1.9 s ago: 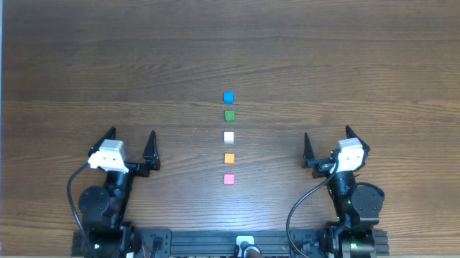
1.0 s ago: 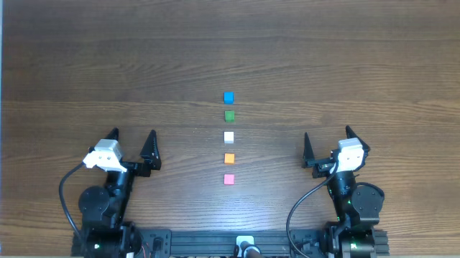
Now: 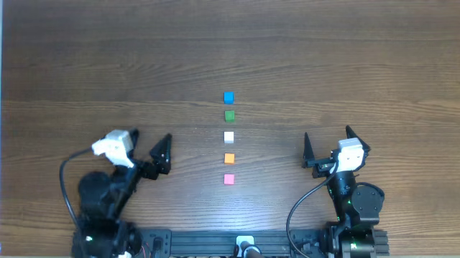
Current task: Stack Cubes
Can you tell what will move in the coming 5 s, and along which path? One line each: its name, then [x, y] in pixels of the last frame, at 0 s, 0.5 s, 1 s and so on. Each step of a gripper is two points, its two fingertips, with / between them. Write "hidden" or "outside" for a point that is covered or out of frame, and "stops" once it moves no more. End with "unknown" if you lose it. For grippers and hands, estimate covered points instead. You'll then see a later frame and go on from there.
robot's left gripper: [135, 131]/[166, 134] [172, 122]/[203, 129] [210, 159]/[246, 156] [209, 183]/[243, 175] [211, 180]/[244, 174] [213, 179]/[246, 177] [211, 178]/[243, 179] [213, 176]/[244, 178] [218, 176]/[240, 177] [222, 177]/[235, 178] [225, 177]/[232, 177]

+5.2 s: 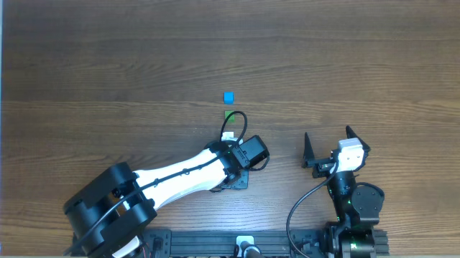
robot's left gripper: [225, 177]/[232, 177] [234, 162]/[242, 163] [227, 136]/[234, 135] [223, 134]/[231, 132] stops

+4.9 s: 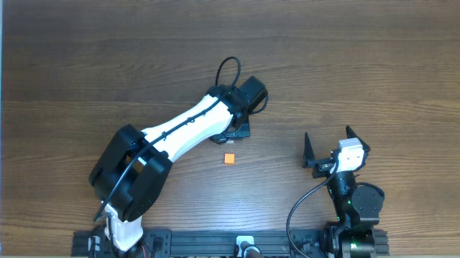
robot's left gripper: [224, 133]/[231, 132] [221, 133]/[233, 132] [214, 134]/[241, 132] [218, 150]/[244, 149] [217, 158]/[239, 157] [221, 158]/[236, 157] [223, 157]/[235, 157] stops

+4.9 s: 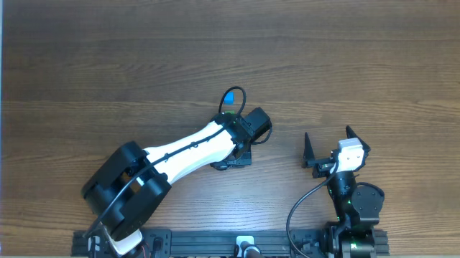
robot's left gripper: [226, 159]/[232, 159] [224, 144]/[232, 143] [223, 125]/[230, 124] [225, 129]/[232, 128] [224, 129]/[231, 128] [224, 131]/[231, 130] [223, 131]/[230, 130] [223, 132]/[230, 131] [220, 132]/[234, 131] [211, 133]/[244, 129] [178, 67]/[214, 52]

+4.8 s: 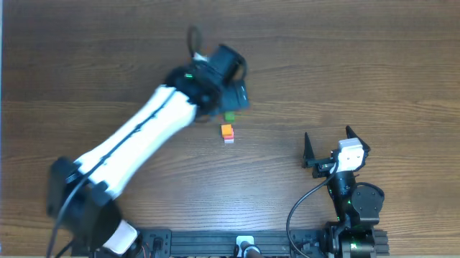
robot's left gripper: [204, 105]/[239, 97] [130, 38]/[172, 23] [84, 92]/[122, 86] [98, 114]/[136, 118] [115, 123]/[154, 131] [122, 127]/[158, 135] stops
robot's right gripper: [307, 133]/[345, 126] [307, 133]/[345, 126] [307, 133]/[345, 126] [307, 133]/[345, 126] [307, 133]/[345, 126] [307, 133]/[345, 126] [306, 133]/[345, 126] [297, 136]/[332, 123] [296, 100]/[336, 78] [229, 80]/[263, 70] [214, 106]/[245, 100]

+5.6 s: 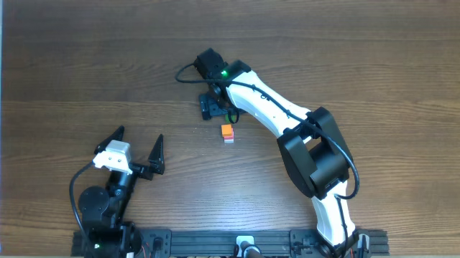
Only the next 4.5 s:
robot's right gripper: [211, 112]/[242, 107] [214, 113]/[243, 108] [215, 116]/[241, 112] [219, 115]/[236, 113] [220, 115]/[235, 113] [222, 115]/[234, 113] [224, 115]/[232, 114] [226, 114]/[230, 114] [225, 111]/[230, 110] [225, 105]/[230, 104]

